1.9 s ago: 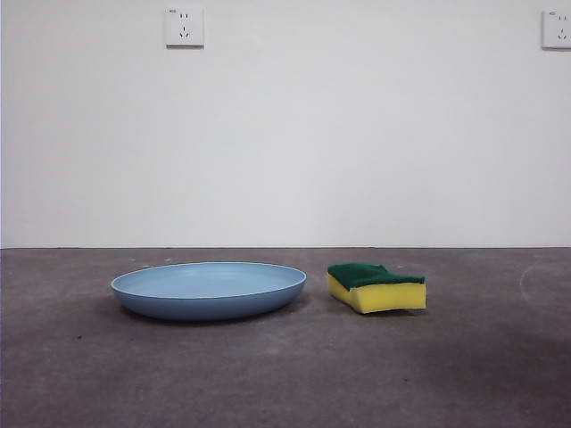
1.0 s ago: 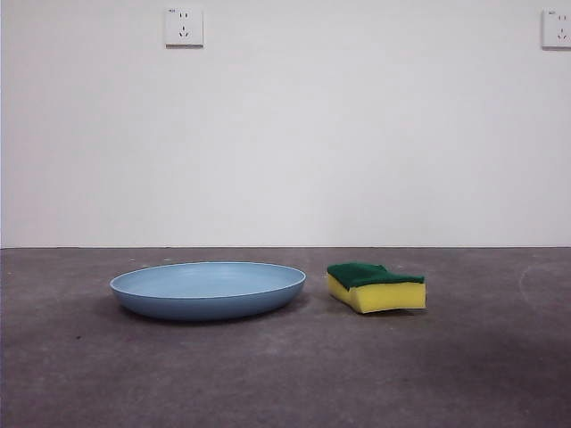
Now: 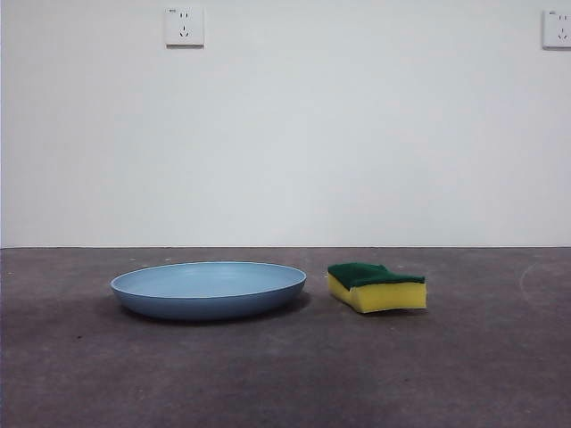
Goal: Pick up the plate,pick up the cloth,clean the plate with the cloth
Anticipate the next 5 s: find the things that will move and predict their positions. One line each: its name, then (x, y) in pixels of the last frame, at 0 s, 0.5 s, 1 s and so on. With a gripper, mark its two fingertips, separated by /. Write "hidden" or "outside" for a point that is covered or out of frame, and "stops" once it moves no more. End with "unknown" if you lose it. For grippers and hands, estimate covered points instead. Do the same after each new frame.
blue plate: (208, 291) (208, 291) (208, 291) (208, 291) (217, 284) (148, 135) (122, 107) (158, 171) (222, 212) (281, 216) (289, 207)
yellow and green sponge: (376, 288) (376, 288) (376, 288) (376, 288) (376, 288) (376, 288) (377, 287) (363, 215) (321, 176) (301, 210) (279, 187)
left gripper: outside (5, 142)/(58, 105) (95, 226)/(149, 205) (115, 273)/(159, 267) (143, 269)/(150, 271) (76, 105)/(83, 106) (49, 75)/(56, 77) (87, 135)/(94, 137) (147, 177)/(155, 180) (200, 185)/(207, 187) (206, 182)/(213, 184)
right gripper: outside (547, 95)/(569, 116) (534, 89)/(569, 109) (534, 90)/(569, 109) (504, 70)/(569, 77) (375, 142)/(419, 155) (366, 278)/(398, 278) (362, 206)/(379, 207) (322, 167)/(331, 168) (298, 201)/(308, 202) (281, 180)/(291, 181)

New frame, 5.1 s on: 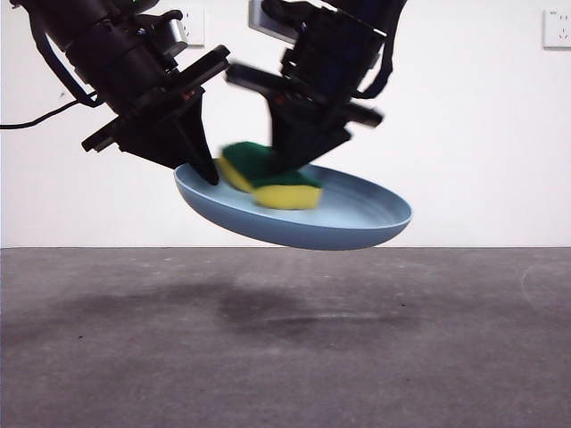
blue plate: (292, 205) (281, 205) (249, 222) (208, 288) (203, 291) stops
yellow and green sponge: (269, 177) (367, 208) (272, 131) (354, 83) (382, 125) (370, 285) stops
left gripper: (208, 181)/(215, 184) (198, 179)/(205, 179) (171, 193)/(178, 194) (135, 272)/(145, 274) (99, 198)/(158, 203) (72, 45)/(133, 36) (65, 52)/(127, 43) (68, 53)/(120, 45) outside outside (0, 78)/(1, 52)
right gripper: (272, 170)/(282, 171) (365, 202)/(375, 203) (276, 128)/(285, 129) (359, 72)/(368, 73) (384, 118)/(393, 119) (369, 275)/(383, 276) (352, 246)/(404, 249) (365, 158)/(404, 162) outside outside outside

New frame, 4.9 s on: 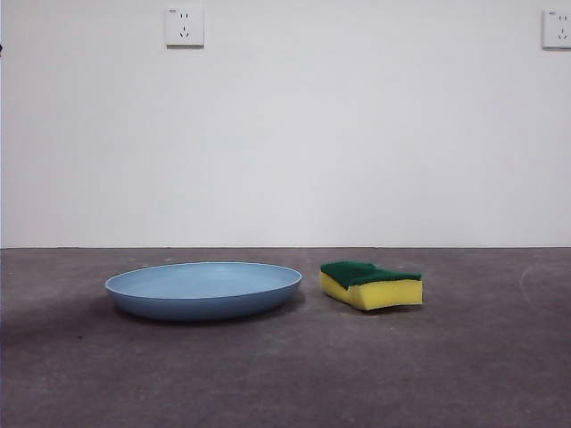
left gripper: (0, 73)/(1, 48) (0, 103)/(4, 75) outside outside outside outside outside outside outside outside outside

